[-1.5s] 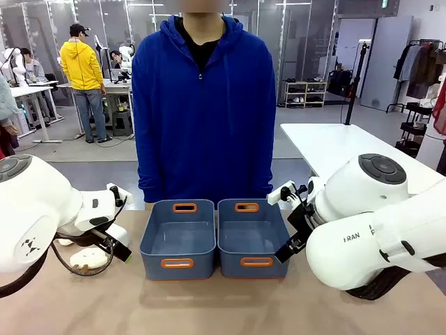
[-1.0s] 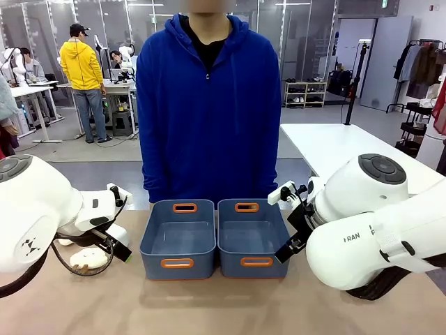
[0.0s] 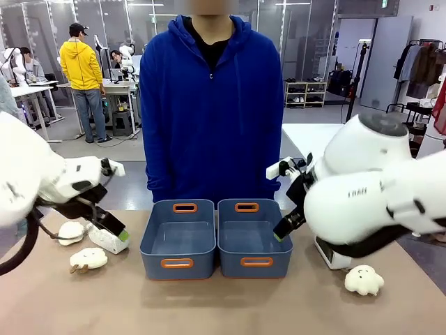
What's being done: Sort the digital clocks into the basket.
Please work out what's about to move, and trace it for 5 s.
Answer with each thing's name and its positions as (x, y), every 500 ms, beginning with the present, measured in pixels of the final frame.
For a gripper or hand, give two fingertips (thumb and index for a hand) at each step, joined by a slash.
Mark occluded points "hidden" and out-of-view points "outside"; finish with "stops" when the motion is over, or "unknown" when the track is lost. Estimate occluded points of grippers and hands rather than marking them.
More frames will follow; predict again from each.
white cloud plush toy: (70, 233) (70, 233) (70, 233) (70, 233) (70, 233) (70, 233) (71, 234) (98, 218) (189, 186) (259, 231) (255, 235)
hand on the left: outside outside outside outside outside (127, 194)/(122, 204) (94, 221)/(78, 235) (111, 211)/(95, 224) (197, 180)/(184, 195) (264, 224)/(255, 237) (251, 205)/(247, 214)
hand on the right: outside outside outside outside outside outside (254, 206)/(259, 215) (257, 208)/(262, 217) (269, 210)/(274, 218) (277, 202)/(281, 208) (269, 199)/(273, 205)
robot's left gripper: (126, 239)/(106, 227) (84, 201)/(78, 207) (27, 201)/(28, 220) outside outside stops
robot's right gripper: (301, 222)/(278, 238) (303, 211)/(285, 205) (370, 205)/(368, 180) (402, 206)/(399, 180) (405, 209)/(402, 183) (404, 209)/(401, 183) (404, 209)/(401, 183) (404, 209)/(401, 183) (404, 209)/(401, 183) (400, 205)/(395, 181) (397, 203)/(387, 183)

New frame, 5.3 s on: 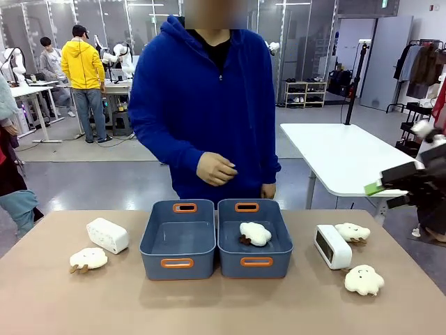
white digital clock: (332, 246) (332, 246) (332, 246) (332, 247) (333, 243) (334, 227) (279, 219) (205, 216) (176, 216) (174, 228) (174, 245)
white cloud plush toy: (352, 233) (352, 233) (352, 233) hidden (352, 233) (352, 233) (352, 233) (351, 233) (335, 222) (293, 210) (249, 222)
hand on the left: (234, 165)/(236, 173) outside outside (189, 216)/(183, 225) (209, 211)/(204, 221) (217, 208)/(212, 218) (216, 207)/(210, 216) (213, 206)/(207, 215) outside outside (180, 211)/(175, 221)
hand on the right: (262, 197)/(266, 204) (259, 195)/(263, 202) (265, 198)/(270, 205) (274, 202)/(278, 208) (286, 206)/(290, 212) (293, 207)/(297, 213) outside outside (320, 217)/(339, 226) (288, 210)/(302, 221) (252, 222)/(263, 231)
robot's right gripper: (386, 206)/(367, 191) (357, 232)/(330, 226) (354, 244)/(327, 242) (333, 253)/(329, 253) (335, 254)/(330, 254) (344, 233)/(329, 235) (297, 219)/(287, 227) (207, 218)/(197, 230) (183, 216)/(174, 226) (186, 223)/(175, 236) (190, 218)/(174, 237)

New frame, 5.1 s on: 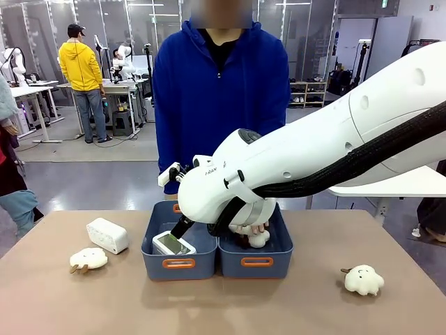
white cloud plush toy: (240, 224) (231, 219) (227, 217) stops
white cloud plush toy: (88, 259) (88, 259) (88, 259) (88, 259) (88, 259) (88, 259) (88, 259) (88, 259) (88, 259) (86, 259) (133, 218)
hand on the left: (180, 211)/(175, 221) outside outside (167, 216)/(161, 225) (180, 212)/(174, 221) (199, 206)/(194, 216) (202, 203)/(197, 213) (176, 198)/(170, 205) (117, 213)/(105, 224) (100, 241)/(82, 258) (145, 209)/(131, 226)
hand on the right: (245, 225)/(255, 233) outside outside outside (275, 207)/(280, 215) (283, 208)/(287, 217) (283, 212)/(288, 221) (276, 216)/(281, 225) outside (255, 207)/(259, 216) (262, 208)/(266, 216)
robot's right gripper: (190, 218)/(173, 237) (190, 217)/(174, 236) (190, 217)/(174, 236) (190, 217)/(174, 236) (195, 214)/(177, 231) (263, 195)/(243, 197) (335, 199)/(319, 183) (387, 204)/(374, 178) stops

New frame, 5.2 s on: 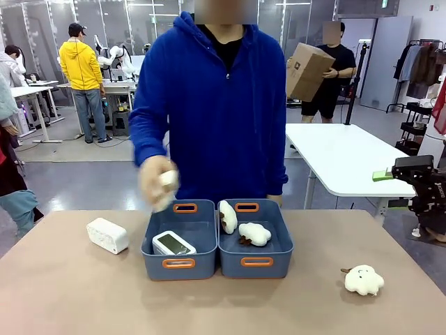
white digital clock: (107, 235) (107, 235) (107, 235) (107, 235) (107, 235) (107, 235) (110, 237) (97, 230) (75, 207) (135, 210) (162, 210)
white cloud plush toy: (164, 191) (252, 221) (254, 225) (257, 222) stops
white cloud plush toy: (364, 280) (364, 280) (364, 280) (364, 280) (364, 280) (364, 280) (364, 280) (364, 280) (352, 272) (306, 230) (257, 213)
hand on the left: (176, 180)/(166, 195) (265, 226)/(254, 236) (274, 214)/(272, 235) (236, 185)/(234, 193) outside outside (199, 209)/(193, 217) (201, 194)/(196, 202) (204, 192)/(201, 198) (201, 198)/(196, 205) (195, 202)/(191, 211)
hand on the right: (267, 208)/(271, 216) (282, 205)/(286, 211) (287, 205)/(291, 211) (274, 200)/(279, 206) (275, 198)/(281, 204) (278, 202)/(284, 209) (295, 198)/(293, 205) (339, 243)/(364, 253) (334, 261)/(353, 270) (298, 219)/(307, 228) (254, 199)/(256, 212)
robot's left gripper: outside (34, 193)/(14, 214) (80, 200)/(55, 206) (108, 207)/(79, 215) (120, 214)/(92, 226) (120, 226)/(92, 238) (116, 235)/(96, 244) (105, 231)/(89, 236) (94, 205)/(78, 206) (161, 214)/(150, 217) (177, 202)/(165, 208)

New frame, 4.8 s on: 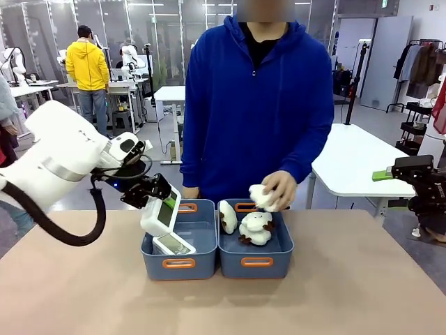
white digital clock: (161, 209) (164, 210) (164, 221) (192, 228) (199, 229) stops
white cloud plush toy: (266, 198) (244, 235) (245, 249) stops
hand on the left: (197, 202)/(193, 211) (192, 202)/(187, 211) outside outside outside outside outside (196, 209)/(191, 217) (192, 210)/(187, 218) (188, 211)/(183, 220) (181, 212)/(176, 222)
hand on the right: (263, 185)/(267, 195) (240, 220)/(240, 239) (257, 188)/(260, 204) (275, 190)/(278, 200) (272, 193)/(275, 200) (270, 195)/(272, 202) (273, 206)/(278, 213) (282, 211)/(287, 220) (278, 213)/(283, 221) (273, 215)/(278, 223) (267, 214)/(272, 223)
robot's left gripper: (174, 208)/(162, 213) (177, 205)/(165, 211) (175, 210)/(159, 219) (177, 206)/(154, 218) (176, 206)/(152, 218) (176, 206)/(153, 218) (161, 189)/(141, 203) (87, 162)/(83, 186) (33, 171)/(40, 195) stops

